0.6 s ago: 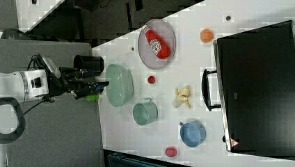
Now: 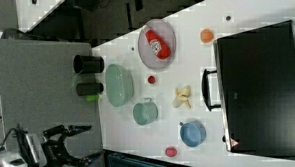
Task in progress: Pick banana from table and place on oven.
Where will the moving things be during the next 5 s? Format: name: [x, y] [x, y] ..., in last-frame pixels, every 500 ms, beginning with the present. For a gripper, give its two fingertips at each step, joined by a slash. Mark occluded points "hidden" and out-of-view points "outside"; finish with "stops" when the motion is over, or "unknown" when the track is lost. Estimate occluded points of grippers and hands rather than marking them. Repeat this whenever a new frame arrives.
peeled toy banana: [183, 97] [183, 97] [183, 97] [183, 97] [177, 95] [169, 92] [161, 90] [167, 88] [174, 86] [192, 87] [232, 90]
black robot gripper: [91, 127]/[102, 153] [124, 109]/[134, 129] [154, 92]/[165, 107] [164, 85]/[175, 99] [163, 85]/[173, 97] [160, 87]/[168, 97] [157, 90]/[163, 96] [162, 88]/[168, 96] [167, 87]/[174, 96] [184, 87]/[192, 98] [222, 90]/[230, 103]

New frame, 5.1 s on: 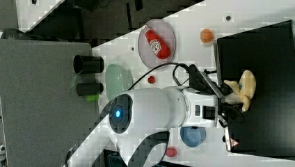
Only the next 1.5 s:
peeled toy banana: [242, 91] [239, 88] [237, 85] [237, 85]
black robot gripper: [231, 90]/[239, 104] [201, 92]/[215, 107] [167, 91]/[185, 108] [94, 72]/[102, 89]

